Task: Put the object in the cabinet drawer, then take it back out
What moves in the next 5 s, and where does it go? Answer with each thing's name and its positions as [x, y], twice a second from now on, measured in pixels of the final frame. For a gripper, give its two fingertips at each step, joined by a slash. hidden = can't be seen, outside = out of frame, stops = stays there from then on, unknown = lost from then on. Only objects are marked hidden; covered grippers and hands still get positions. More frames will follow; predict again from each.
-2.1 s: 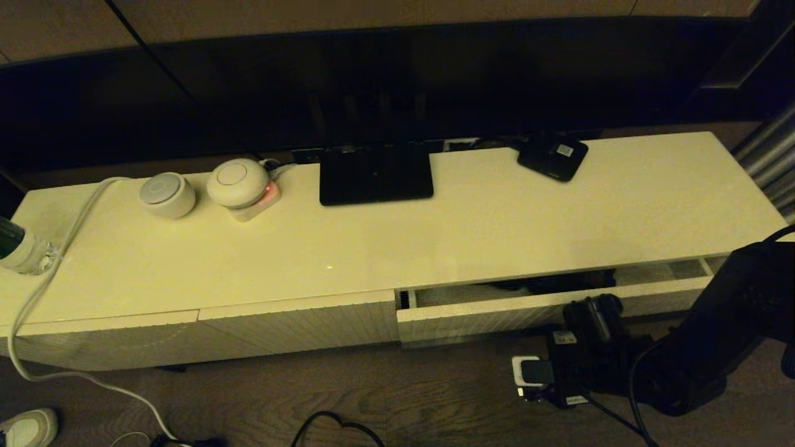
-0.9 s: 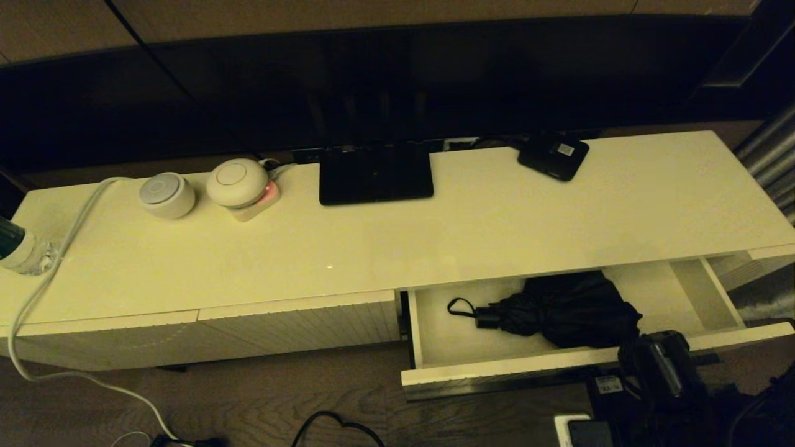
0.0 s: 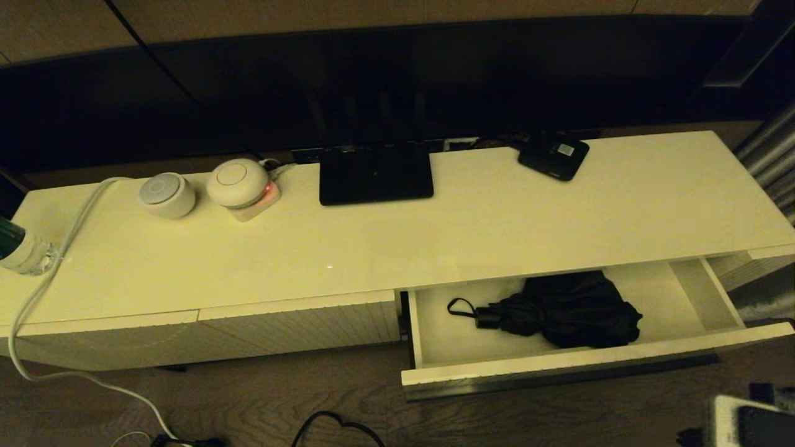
white cabinet drawer: [575, 325] [575, 325] [575, 325] [575, 325] [575, 326] [578, 334] [584, 352] [586, 361] stops
black folding umbrella: [562, 312] [562, 312] [562, 312] [562, 312] [562, 312] [567, 323] [576, 348] [580, 360] stops
robot's right gripper: [677, 436]/[677, 434] [688, 411]/[689, 410] [620, 360]/[622, 359] [587, 338]/[588, 338] [582, 341]/[584, 340] [590, 377]/[591, 377] [610, 426]/[611, 425] [621, 446]/[622, 446] [622, 399]/[623, 398] [648, 370]/[648, 369] [624, 382]/[617, 362]

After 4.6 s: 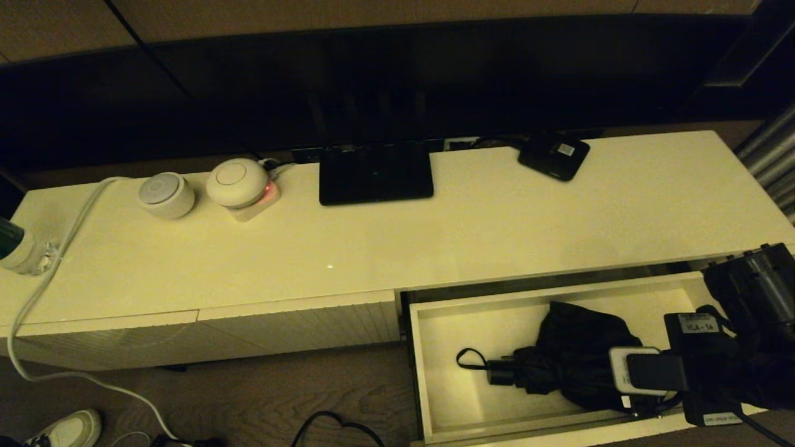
white cabinet drawer: [586, 360] [586, 360] [586, 360] [586, 359] [585, 355] [584, 349] [583, 343] [583, 343] [583, 346] [586, 356] [586, 358]
black folding umbrella: [579, 359] [579, 359] [579, 359] [579, 359] [576, 354] [570, 346] [566, 339] [569, 343] [577, 353] [587, 347] [602, 322]
robot's right gripper: [640, 366]/[640, 365] [624, 386]/[613, 356] [620, 393]/[601, 337] [606, 382]/[588, 322] [594, 376]/[577, 317] [584, 373]/[569, 316] [577, 352]/[570, 321] [575, 342]/[572, 332] [591, 360]/[589, 354] [606, 353]/[605, 348] [626, 337]/[625, 332]

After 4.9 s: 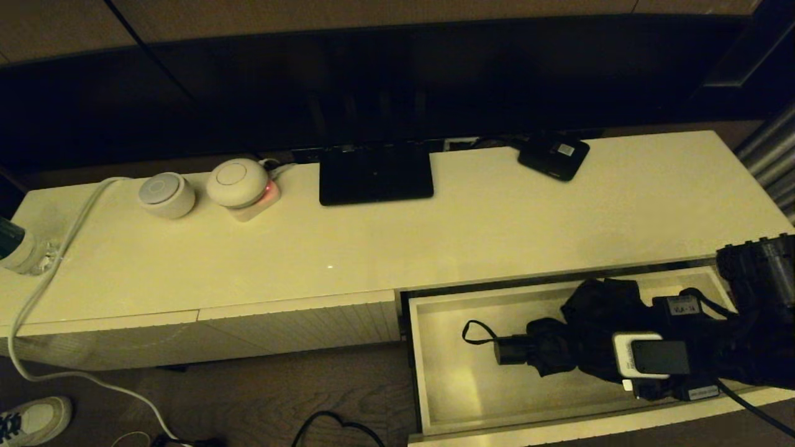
black folding umbrella: [598, 335] [615, 285] [623, 236] [573, 202] stops
robot's right gripper: [619, 342]/[618, 337] [654, 315]/[654, 310] [651, 241]/[652, 236] [590, 204]/[591, 200] [584, 210]/[585, 206] [588, 215]/[594, 191] [607, 224]/[624, 168] [670, 335]/[676, 295] outside outside outside

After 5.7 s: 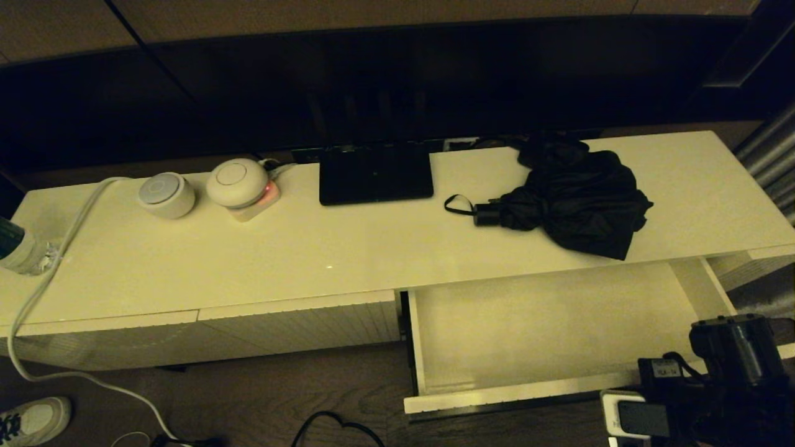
white cabinet drawer: [580, 335] [574, 320] [567, 305] [563, 296] stops
robot's right gripper: [605, 390]/[605, 389] [587, 339]/[587, 338] [573, 300]/[573, 299] [565, 286]/[565, 285] [595, 312]/[595, 311] [713, 311]/[713, 310] outside outside outside outside outside

